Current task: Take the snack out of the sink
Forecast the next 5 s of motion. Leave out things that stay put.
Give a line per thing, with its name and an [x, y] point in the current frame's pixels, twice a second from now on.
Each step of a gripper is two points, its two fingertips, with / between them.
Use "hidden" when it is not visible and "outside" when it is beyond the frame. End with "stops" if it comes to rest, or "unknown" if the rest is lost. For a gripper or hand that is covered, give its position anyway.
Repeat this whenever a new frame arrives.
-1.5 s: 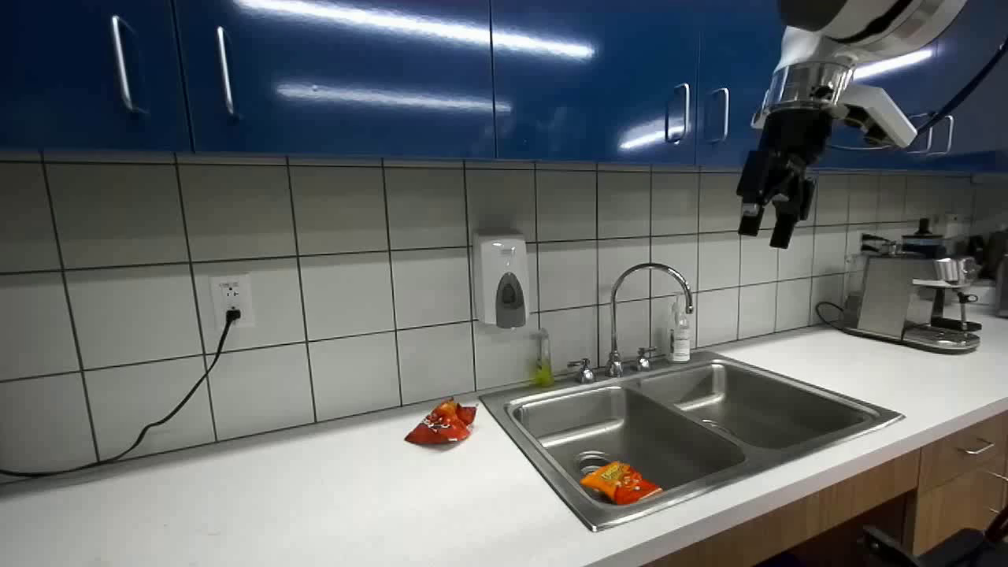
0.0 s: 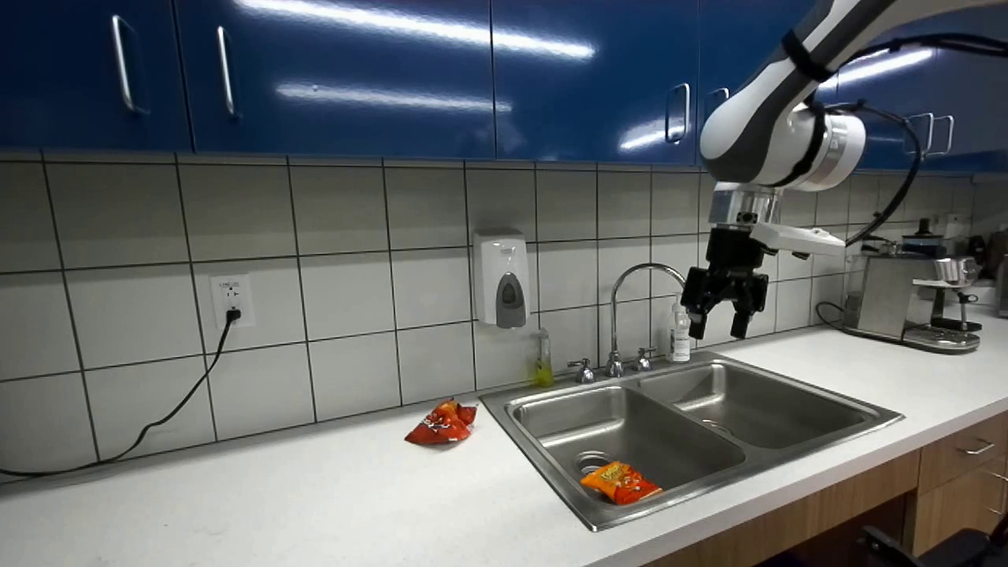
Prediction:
gripper: [735, 337]/[699, 339] [720, 380]/[680, 381] [691, 409]/[651, 412] [669, 420]/[631, 423] [668, 439]/[630, 444] [665, 458]/[627, 464] [655, 468]/[617, 474] [644, 471]/[606, 477] [639, 473]/[602, 479] [628, 477]/[607, 481] [615, 470]/[610, 471]

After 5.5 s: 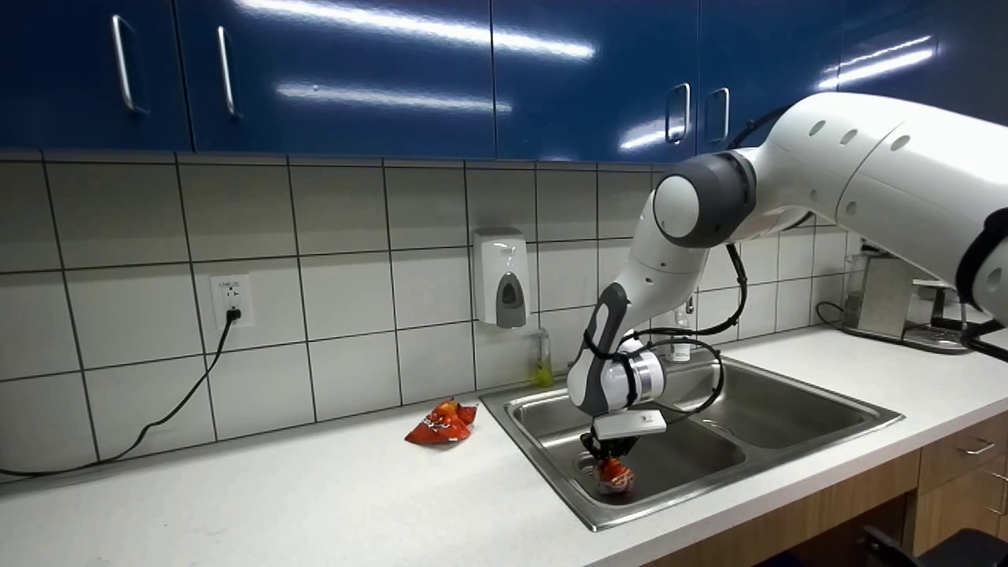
orange Cheetos snack bag: [611, 476] [605, 464] [609, 435] [614, 413] [610, 407] [584, 425] [555, 446] [532, 480] [512, 493] stops
gripper: [612, 469]/[608, 470] [607, 460]/[603, 461] [608, 430]/[604, 430] [612, 407]/[608, 408] [610, 400]/[606, 401] [585, 417]/[582, 418] [552, 438]/[548, 440] [529, 470]/[525, 472] [509, 485]/[505, 487] stops

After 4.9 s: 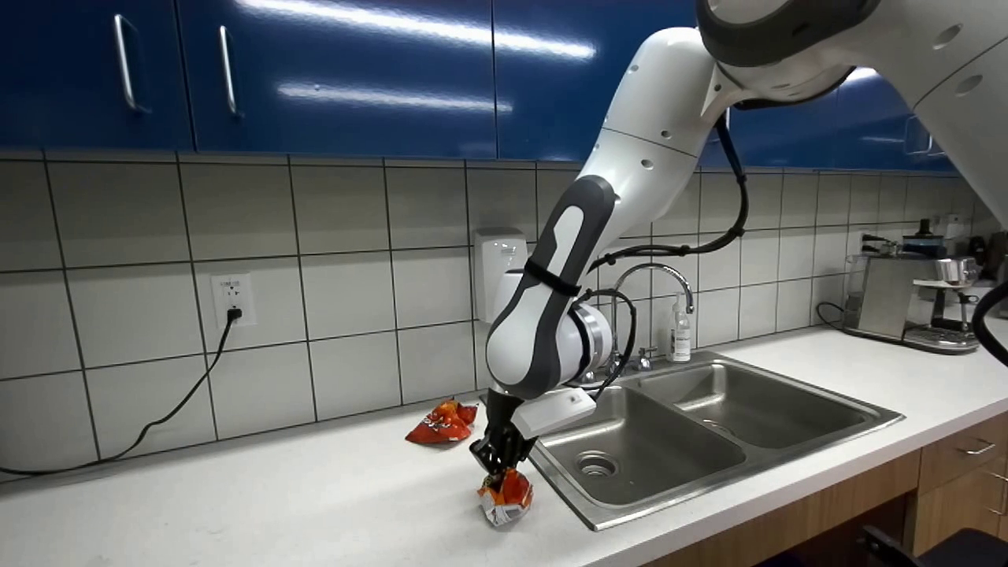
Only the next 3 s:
gripper: [503, 485]/[498, 488] [513, 476]/[489, 489] [517, 458]/[479, 478] [518, 438]/[479, 455] [544, 417]/[504, 430] [589, 403]/[549, 411] [619, 400]/[579, 408]

